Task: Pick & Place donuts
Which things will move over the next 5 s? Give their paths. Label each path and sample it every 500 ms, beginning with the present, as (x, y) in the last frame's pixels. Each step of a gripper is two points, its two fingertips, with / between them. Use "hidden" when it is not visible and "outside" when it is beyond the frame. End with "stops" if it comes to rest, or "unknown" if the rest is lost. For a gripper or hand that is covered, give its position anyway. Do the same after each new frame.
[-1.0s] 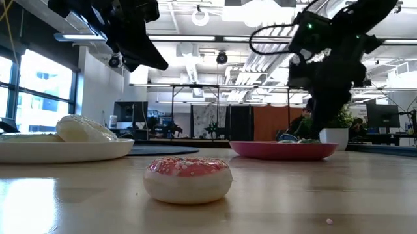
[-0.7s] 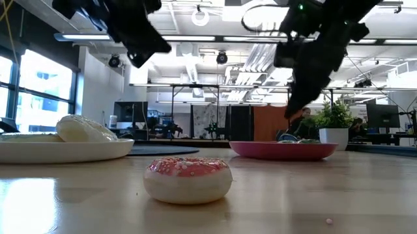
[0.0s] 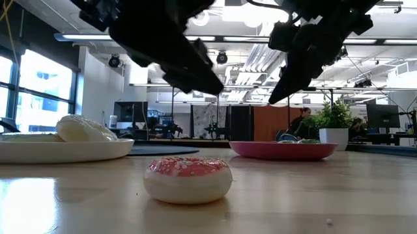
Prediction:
pink frosted donut with sprinkles: (188, 180) (209, 164) (230, 148) (262, 127) (261, 136) hidden hidden hidden hidden hidden hidden
robot's left gripper: (214, 88)/(199, 72) (210, 174)/(190, 173) (232, 145)/(231, 145) (261, 128)/(262, 128) (256, 131)/(258, 130) (234, 90)/(237, 85) (173, 18)/(173, 11) (133, 33)/(131, 26) (105, 26)/(100, 18) (111, 40)/(105, 33) (113, 63)/(108, 57)
robot's right gripper: (274, 98)/(272, 102) (281, 96)/(277, 100) (281, 96)/(277, 100) (300, 69)/(296, 74) (303, 76)/(299, 80) (304, 74)/(300, 79) (325, 25)/(319, 35) outside/(336, 0) (324, 14)/(320, 20) (330, 30)/(324, 38) (329, 35)/(323, 42)

